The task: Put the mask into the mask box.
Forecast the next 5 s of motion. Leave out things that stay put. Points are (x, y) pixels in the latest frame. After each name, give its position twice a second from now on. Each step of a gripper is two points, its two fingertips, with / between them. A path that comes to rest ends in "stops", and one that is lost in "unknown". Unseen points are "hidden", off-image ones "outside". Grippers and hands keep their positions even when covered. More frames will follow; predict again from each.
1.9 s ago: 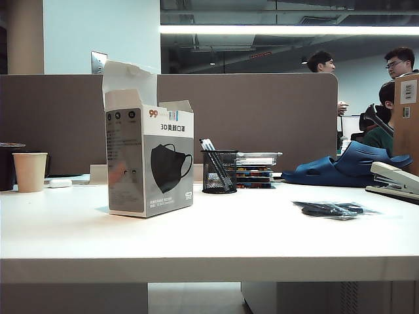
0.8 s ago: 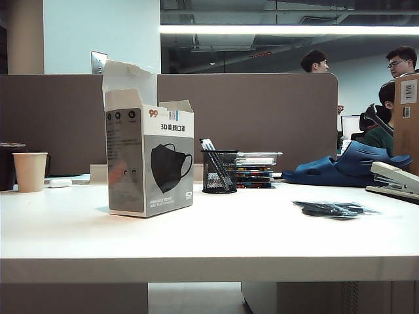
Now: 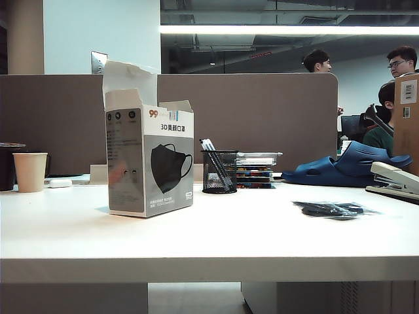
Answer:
black mask in clear wrapper: (335, 210) (335, 210) (335, 210) (335, 210) (335, 210) (335, 210) (336, 208) (323, 189) (288, 136) (266, 84) (252, 70)
robot's left gripper: outside outside outside outside outside outside outside outside outside (18, 7)/outside (73, 46)/(92, 40)
robot's right gripper: outside outside (389, 6)/(416, 16) (329, 113)/(380, 122) (315, 184)/(363, 186) (311, 200)/(358, 201) (314, 210)/(360, 209) (320, 205)/(323, 205) (278, 136)/(280, 136) (259, 81)/(260, 82) (246, 65)/(247, 67)

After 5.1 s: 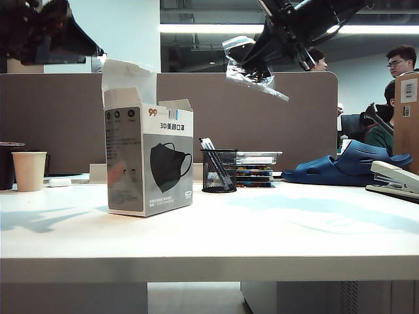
black mask in clear wrapper: (249, 66) (246, 65) (218, 49) (185, 44) (162, 58) (157, 71) (150, 83) (147, 88) (148, 84) (150, 86) (152, 82)
robot's left gripper: (85, 59)/(102, 53) (93, 75)/(110, 72) (106, 83)/(121, 81) (118, 85)/(122, 85) stops
robot's right gripper: (242, 64)/(244, 66) (240, 63)/(241, 65) (210, 45)/(212, 46) (181, 31)/(183, 32) (152, 45)/(154, 46) (148, 66)/(150, 67) (133, 82)/(134, 83) (136, 108)/(137, 109) (126, 82)/(153, 97) (142, 94)/(145, 96) (124, 72)/(159, 94)

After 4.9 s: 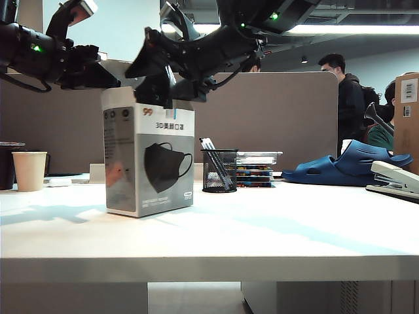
black mask in clear wrapper: (153, 85) (149, 76) (152, 80) (150, 89) hidden hidden hidden hidden hidden hidden hidden
robot's left gripper: (119, 84)/(120, 84) (119, 84)/(120, 84) (119, 84)/(120, 84) (119, 84)/(120, 84) (119, 85)/(120, 85) (119, 85)/(120, 85) (110, 89)/(131, 86) (108, 39)/(128, 32) outside outside outside
robot's right gripper: (125, 75)/(158, 95) (122, 59)/(149, 81) (120, 68)/(153, 95) (128, 78)/(150, 95) (121, 31)/(153, 63) (150, 8)/(168, 25) outside outside outside outside outside

